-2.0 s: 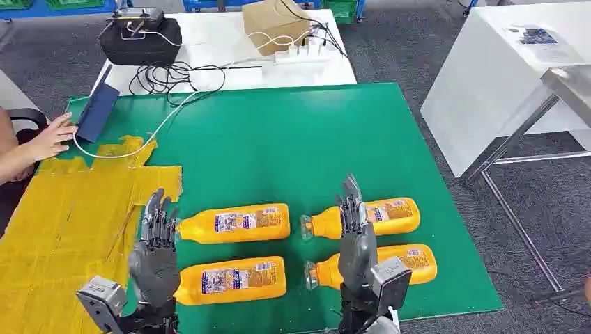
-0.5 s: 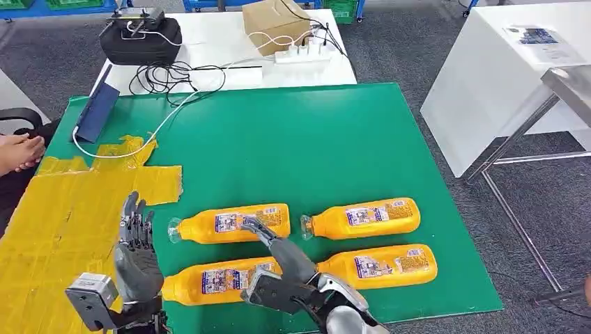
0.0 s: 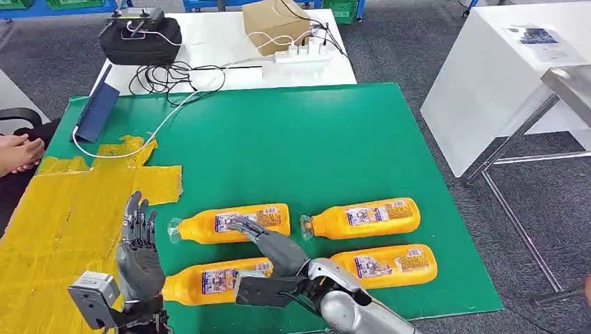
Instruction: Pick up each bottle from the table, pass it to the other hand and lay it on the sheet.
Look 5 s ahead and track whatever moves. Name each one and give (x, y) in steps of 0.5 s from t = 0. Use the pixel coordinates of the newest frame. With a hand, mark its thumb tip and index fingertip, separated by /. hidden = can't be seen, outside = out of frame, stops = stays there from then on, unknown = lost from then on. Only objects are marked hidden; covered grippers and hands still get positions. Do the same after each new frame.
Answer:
orange detergent bottle: (224, 281) (224, 281) (224, 281) (229, 280) (229, 284) (222, 277) (203, 244) (214, 230) (192, 253) (190, 258) (237, 244)
left robot hand: (124, 244)/(137, 192) (126, 244)/(140, 191) (127, 242)/(143, 190) (125, 236)/(142, 183) (90, 238)/(109, 187) (30, 253)/(50, 212) (35, 256)/(34, 230) (93, 242)/(57, 214) (168, 262)/(125, 210) (174, 270)/(132, 216) (174, 276)/(140, 209)
right robot hand: (238, 281)/(231, 217) (224, 290)/(216, 225) (214, 303)/(211, 251) (222, 302)/(227, 251) (225, 306)/(225, 261) (219, 304)/(224, 254) (209, 295)/(221, 224) (212, 290)/(235, 212) (202, 316)/(217, 233) (201, 316)/(212, 239) (249, 291)/(249, 224)
person's right hand: (29, 136)/(42, 140) (18, 130)/(45, 140) (18, 130)/(40, 137) outside (3, 128)/(7, 137) (6, 126)/(11, 135) (14, 131)/(19, 142) (5, 135)/(10, 144) (6, 128)/(14, 139) (5, 132)/(11, 141) (5, 137)/(12, 147)

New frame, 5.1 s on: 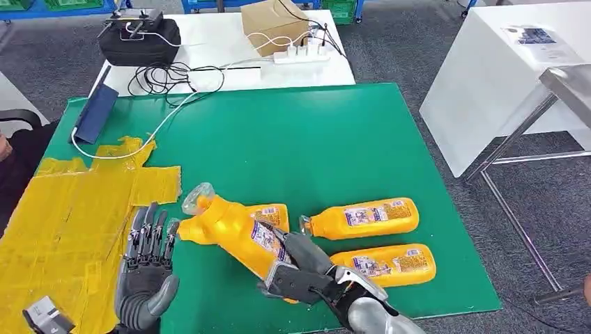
orange detergent bottle: (247, 241) (229, 233) (210, 244) (191, 254) (184, 254) (173, 251) (166, 256) (162, 267) (161, 270) (165, 266) (137, 212)
left robot hand: (174, 278)/(141, 208) (180, 276)/(140, 208) (181, 279)/(142, 210) (183, 282)/(144, 212) (179, 280)/(141, 213) (169, 275)/(134, 218) (169, 279)/(137, 220) (178, 283)/(148, 216) (185, 279)/(167, 222) (192, 275)/(169, 218) (165, 212)/(139, 164)
right robot hand: (259, 286)/(257, 221) (249, 277)/(242, 216) (235, 290)/(227, 223) (220, 303)/(212, 229) (211, 302)/(204, 229) (198, 298)/(189, 227) (188, 298)/(180, 233) (181, 303)/(174, 242) (182, 305)/(177, 245) (187, 301)/(182, 240) (240, 236)/(246, 159)
person's right hand: (5, 137)/(12, 148) (6, 137)/(14, 146) (6, 137)/(13, 147) (7, 137)/(13, 147) (4, 128)/(10, 137) (7, 125)/(13, 135) (12, 130)/(19, 140) (11, 148)/(17, 161) (8, 146)/(15, 158) (18, 140)/(26, 147) (20, 142)/(32, 146)
person's left hand: outside (3, 123)/(5, 133) (4, 121)/(6, 131) (5, 119)/(8, 129) outside outside outside (18, 121)/(24, 130) stops

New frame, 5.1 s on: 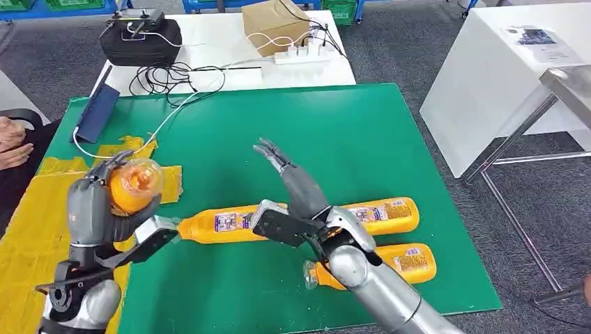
orange detergent bottle: (129, 198) (107, 209) (96, 214) (101, 213) (103, 215) (80, 219) (48, 220) (22, 207) (47, 143) (162, 87) (162, 76)
orange detergent bottle: (232, 224) (232, 224) (232, 224) (232, 224) (232, 224) (232, 224) (231, 240) (231, 239) (235, 168) (234, 155) (179, 193)
left robot hand: (158, 197)/(132, 151) (146, 211)/(133, 167) (141, 220)/(135, 177) (146, 217)/(142, 178) (148, 210)/(158, 178) (146, 207)/(162, 179) (98, 179)/(138, 147) (49, 160)/(107, 118) (53, 191)/(82, 133) (104, 203)/(90, 133) (147, 217)/(129, 137)
right robot hand: (253, 220)/(261, 139) (261, 213)/(269, 143) (253, 207)/(264, 146) (231, 211)/(246, 156) (238, 233)/(238, 178) (248, 243)/(236, 190) (241, 259)/(235, 211) (232, 261)/(237, 217) (233, 201)/(248, 158) (229, 192)/(253, 147) (183, 236)/(198, 181)
person's right hand: (20, 143)/(33, 147) (23, 146)/(34, 151) (20, 147)/(31, 152) (11, 159)/(20, 164) (26, 188)/(26, 199) (32, 203)/(29, 222) (41, 202)/(41, 226) (45, 180)/(49, 206) (44, 103)/(58, 115) (149, 72)/(162, 70) (82, 59)/(83, 51)
person's left hand: (17, 124)/(25, 134) outside outside outside outside outside outside outside outside (48, 144)/(41, 165) (50, 141)/(43, 163)

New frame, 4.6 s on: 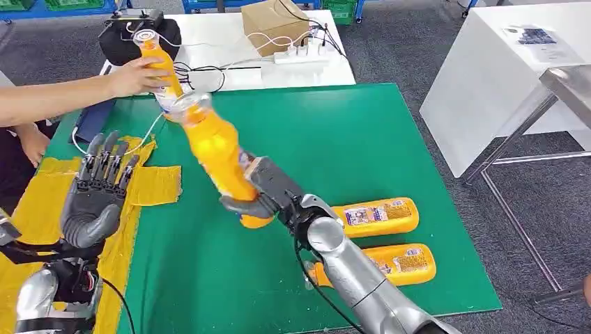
orange detergent bottle: (223, 161) (168, 201) (166, 215) (169, 217) (176, 218) (133, 233) (102, 259) (99, 262) (99, 262) (107, 261) (122, 262)
left robot hand: (116, 207)/(99, 135) (155, 220)/(136, 138) (176, 238)/(177, 161) (181, 243)/(182, 173) (188, 245)/(191, 179) (163, 249)/(167, 196) (142, 266)/(148, 222) (141, 269)/(150, 218) (156, 271)/(154, 218) (165, 269)/(160, 218) (160, 253)/(166, 202)
right robot hand: (221, 199)/(242, 152) (173, 245)/(187, 188) (165, 260)/(186, 204) (166, 262)/(190, 207) (173, 261)/(197, 207) (228, 262)/(237, 197) (286, 268)/(286, 194) (335, 289)/(323, 216) (360, 293)/(345, 234) (368, 300)/(366, 242) (368, 298)/(377, 245)
person's right hand: (151, 63)/(165, 60) (65, 58)/(63, 49) (30, 103)/(40, 108) (23, 111)/(37, 115) (24, 114)/(38, 118) outside outside outside (3, 197)/(7, 202) (8, 202)/(12, 209) (13, 201)/(16, 209)
person's left hand: (49, 144)/(42, 165) (50, 140)/(44, 162) (50, 138)/(45, 156) (59, 121)/(55, 133) (62, 116)/(57, 128) (59, 122)/(53, 136) (58, 128)/(51, 144) (62, 128)/(54, 144) (56, 135)/(50, 152) (52, 143)/(47, 160) (49, 149)/(44, 166)

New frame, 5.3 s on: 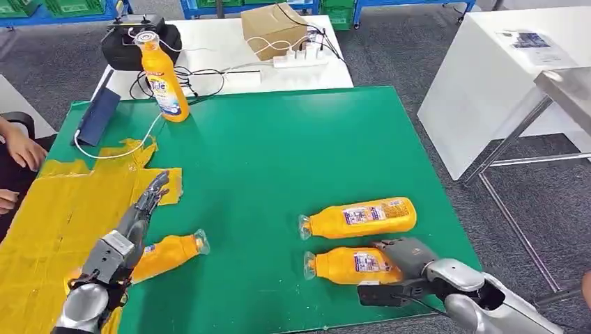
orange detergent bottle: (134, 264) (137, 277) (135, 279) (96, 267) (55, 259) (42, 271) hidden (93, 94) (153, 95) stops
orange detergent bottle: (372, 266) (330, 238) (274, 221) (231, 220) (206, 223) (198, 227) (201, 231) (202, 233) (175, 245) (131, 255) (130, 254)
left robot hand: (148, 231)/(168, 179) (102, 231)/(153, 177) (127, 251)/(170, 184) (176, 264)/(179, 184) (200, 265)/(182, 177) (208, 258)/(196, 164) (211, 257)/(211, 187) (209, 261)/(213, 189) (193, 258)/(178, 205) (154, 266)/(141, 219) (158, 270)/(167, 223)
right robot hand: (362, 288)/(374, 243) (327, 271)/(341, 223) (278, 264)/(294, 210) (238, 266)/(256, 209) (215, 270)/(234, 213) (205, 274)/(224, 218) (203, 278)/(224, 222) (202, 280)/(224, 224) (279, 262)/(288, 194) (375, 239)/(398, 177) (386, 234)/(409, 169)
person's right hand: (17, 193)/(18, 199) (7, 202)/(12, 213) (43, 239)/(65, 235) (43, 250)/(60, 261) (28, 243)/(22, 276) (40, 260)/(18, 293) outside (94, 94)/(113, 105) (150, 102)/(163, 104) (126, 123)/(140, 129) (99, 152)/(105, 158)

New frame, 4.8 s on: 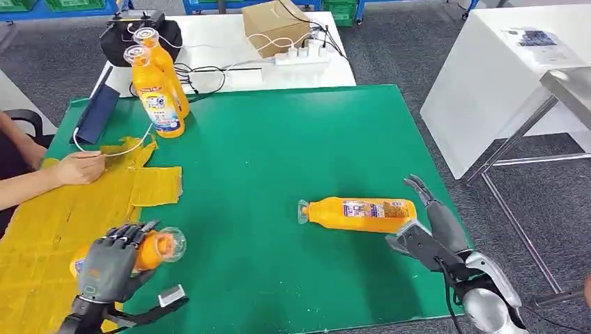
orange detergent bottle: (126, 255) (137, 252) (130, 248) (98, 239) (98, 244) (119, 267) (129, 275) (112, 247) (99, 230) (63, 234) hidden
orange detergent bottle: (359, 214) (359, 214) (359, 214) (359, 214) (359, 214) (360, 211) (361, 206) (364, 204) (370, 212) (337, 198) (260, 197)
left robot hand: (153, 271)/(159, 222) (166, 269)/(178, 225) (164, 261)/(179, 221) (140, 243)/(136, 196) (151, 244)/(139, 202) (120, 243)/(137, 194) (101, 240)/(135, 188) (99, 235)/(134, 186) (97, 218)/(134, 172) (106, 227)/(137, 184) (146, 238)/(151, 183)
right robot hand: (387, 239)/(411, 175) (384, 226)/(406, 159) (374, 224)/(389, 161) (354, 231)/(368, 173) (355, 240)/(367, 185) (359, 230)/(364, 175) (364, 223)/(363, 168) (374, 227)/(368, 179) (386, 231)/(382, 189) (351, 223)/(343, 182) (279, 231)/(278, 182)
person's right hand: (100, 152)/(105, 159) (99, 151)/(104, 156) (102, 150)/(107, 155) (102, 153)/(107, 158) (102, 151)/(108, 156) (98, 198)/(103, 207) (99, 226)/(108, 242) (111, 211)/(127, 230) (109, 202)/(132, 225) (96, 209)/(95, 224) outside

